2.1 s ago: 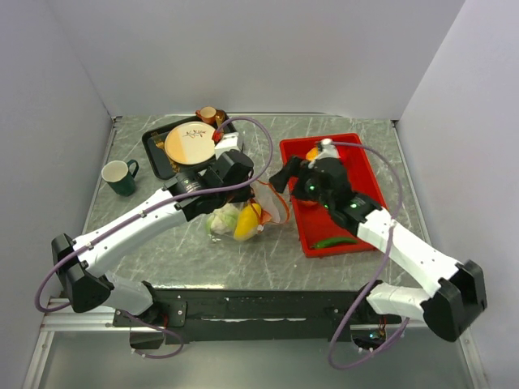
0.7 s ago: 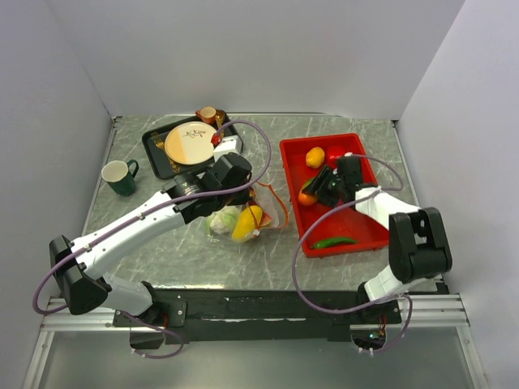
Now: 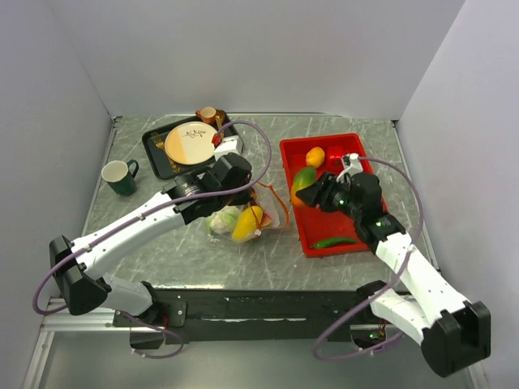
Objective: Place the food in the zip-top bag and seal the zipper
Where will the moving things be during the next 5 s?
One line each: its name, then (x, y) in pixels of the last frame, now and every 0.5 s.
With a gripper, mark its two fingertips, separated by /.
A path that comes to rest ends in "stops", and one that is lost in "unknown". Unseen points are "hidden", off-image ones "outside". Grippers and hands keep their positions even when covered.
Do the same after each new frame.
clear zip-top bag with orange zipper: (247, 212) (247, 213) (245, 214) (246, 213) (248, 212) (253, 204) (253, 205) (254, 210) (256, 210) stops
green and orange mango: (302, 186) (279, 206) (265, 220) (259, 209) (255, 210) (244, 203) (244, 204) (248, 208) (251, 208) stops
red bell pepper: (336, 156) (336, 156) (336, 156) (336, 159) (336, 159) (336, 157) (336, 156) (336, 156) (336, 157) (336, 162) (335, 182)
white and green cauliflower: (223, 221) (223, 220) (222, 219) (223, 220) (226, 220) (234, 223) stops
long yellow fruit: (247, 223) (246, 226) (242, 229) (245, 226) (247, 227) (257, 217) (258, 222) (258, 227) (259, 229) stops
robot's left gripper: (250, 192)/(250, 192) (254, 192)/(254, 192) (255, 192)/(255, 192) (255, 193)/(255, 193) (251, 190)/(251, 190) (238, 183)/(239, 183) (245, 187)/(245, 187) (250, 188)/(250, 188) (260, 188)/(260, 188) stops
robot's right gripper: (298, 193)/(309, 195) (276, 214)/(286, 212) (264, 228)/(275, 224) (253, 211)/(264, 208) (247, 212)/(263, 207) (270, 193)/(292, 190) (317, 174)/(340, 184) (329, 153)/(350, 166) (329, 147)/(349, 159) (332, 156)/(345, 164) (332, 172)/(348, 181)

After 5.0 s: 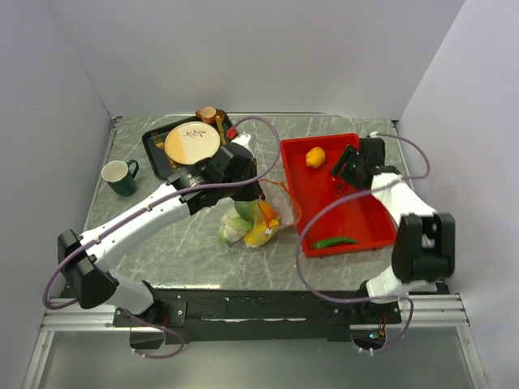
red bell pepper: (337, 182) (307, 188) (280, 207) (274, 203) (270, 205) (272, 206) (277, 211) stops
long yellow fruit: (261, 233) (261, 233) (261, 233) (259, 237) (250, 239) (258, 238) (263, 239) stops
robot's right gripper: (332, 172)/(348, 181) (305, 184)/(319, 188) (279, 205)/(293, 206) (267, 199)/(282, 200) (260, 202)/(278, 202) (262, 205)/(284, 205) (276, 189)/(302, 190) (314, 179)/(338, 190) (310, 167)/(333, 178) (314, 156)/(334, 169) (310, 147)/(327, 160)

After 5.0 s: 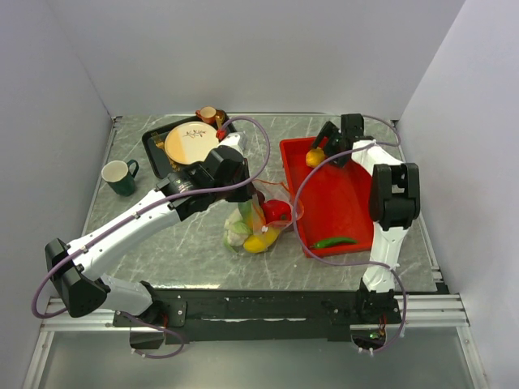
small yellow-orange fruit: (315, 157) (315, 157) (315, 157) (316, 163) (321, 175) (325, 182) (325, 185) (327, 185) (326, 184) (319, 178) (298, 187)
robot's right gripper: (310, 148)/(327, 162) (311, 147)/(326, 158) (311, 149)/(328, 159) (309, 151)/(324, 160) (316, 166)/(328, 172) (316, 185)/(337, 193) (318, 180)/(339, 188) (318, 184)/(335, 190) (318, 184)/(333, 189) (311, 183)/(326, 188) (294, 200)/(308, 203)

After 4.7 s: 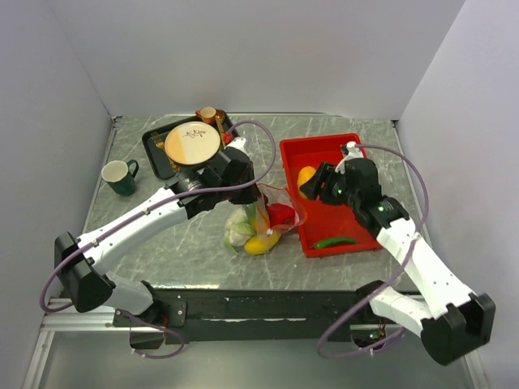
clear zip-top bag with orange zipper: (264, 217) (262, 218) (260, 218) (257, 217) (257, 218) (258, 220) (258, 216) (257, 211) (233, 208) (216, 205) (231, 202)
green and orange mango: (256, 216) (255, 216) (254, 216) (252, 216) (252, 217) (251, 218) (250, 216) (249, 214) (230, 208) (220, 202) (237, 201)
red bell pepper: (281, 216) (280, 216) (279, 216) (277, 215) (277, 216) (277, 218) (274, 213) (272, 207) (240, 209) (218, 211) (232, 209)
small yellow-orange fruit: (307, 182) (293, 190) (279, 198) (270, 200) (271, 207) (269, 209) (266, 200) (262, 190) (224, 198) (196, 206) (210, 209)
long yellow fruit: (262, 241) (261, 241) (259, 241) (258, 241) (256, 242) (255, 243) (259, 240) (263, 237) (247, 225) (238, 215) (256, 214)
dark purple fruit: (259, 200) hidden hidden hidden hidden hidden hidden hidden hidden hidden (228, 190)
robot's left gripper: (260, 195)/(260, 195) (263, 194)/(263, 194) (263, 195)/(263, 195) (264, 196)/(264, 196) (261, 197)/(261, 197) (261, 195)/(261, 195) (261, 195)/(261, 195) (261, 194)/(261, 194) (206, 162)/(208, 162) (202, 168)/(206, 167) (178, 189)/(199, 181)
robot's right gripper: (302, 187)/(317, 191) (285, 209)/(299, 210) (274, 220)/(289, 219) (264, 206)/(280, 205) (262, 200)/(286, 198) (285, 210)/(306, 212) (291, 219)/(303, 221) (288, 208)/(288, 208) (245, 169)/(245, 169) (229, 192)/(229, 192) (231, 175)/(231, 175)

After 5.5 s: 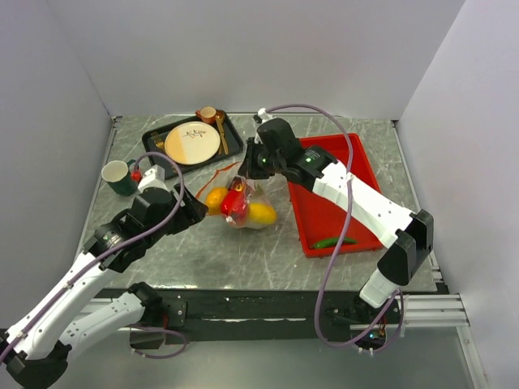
clear zip-top bag with orange zipper: (238, 199) (239, 199) (240, 199) (219, 196) (200, 197) (219, 209) (233, 218) (236, 216) stops
green and orange mango: (246, 200) (246, 200) (247, 200) (214, 199) (184, 201) (209, 211) (228, 216) (230, 213) stops
red bell pepper: (235, 202) (235, 199) (235, 199) (222, 199) (214, 204) (234, 216) (248, 225) stops
small yellow-orange fruit: (217, 200) (218, 196) (219, 198) (208, 187) (206, 176) (236, 187) (257, 196) (255, 198) stops
white and green cauliflower: hidden hidden hidden hidden (170, 215) (192, 221) (210, 224) (213, 220) (216, 216) stops
long yellow fruit: (259, 213) (258, 214) (261, 215) (226, 218) (192, 226) (212, 235) (228, 241) (228, 240) (229, 239) (230, 237) (231, 235)
dark purple fruit: (237, 185) (239, 185) (239, 185) hidden hidden hidden hidden hidden (228, 196) stops
robot's left gripper: (187, 216)/(206, 207) (196, 208)/(211, 200) (196, 206)/(205, 200) (197, 196)/(197, 196) (205, 180)/(205, 180) (228, 202)/(228, 202) (253, 205)/(254, 204) (240, 204)/(264, 201) (217, 233)/(236, 223) (235, 249)/(246, 232) (241, 254)/(249, 236)
robot's right gripper: (239, 172)/(239, 172) (242, 173)/(242, 173) (246, 174)/(246, 174) (242, 178)/(242, 178) (232, 199)/(232, 199) (248, 215)/(248, 215) (252, 206)/(252, 206) (259, 203)/(259, 203) (264, 202)/(264, 202) stops

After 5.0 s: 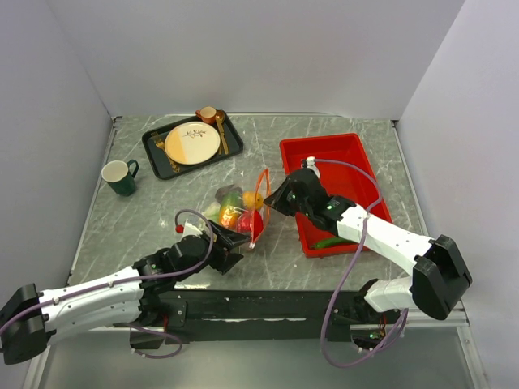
small yellow-orange fruit: (253, 200) (254, 201) (255, 201) (256, 201) (258, 202) (260, 203) (262, 204) stops
robot's left gripper: (241, 255)/(249, 236) (241, 248)/(244, 234) (244, 240)/(245, 236) (240, 236)/(240, 236) (242, 235)/(242, 235) (246, 237)/(246, 237) (247, 237)/(247, 237) (248, 237)/(248, 237) (247, 236)/(247, 236) (250, 239)/(250, 235) (254, 238)/(254, 238)
robot's right gripper: (266, 200)/(266, 200) (266, 202)/(266, 202) (267, 202)/(267, 202) (274, 203)/(275, 203) (278, 207)/(287, 211) (254, 240)/(262, 243) (251, 242)/(259, 245) (251, 246)/(255, 247) (252, 246)/(254, 246) (254, 241)/(255, 242) (258, 241)/(259, 241)

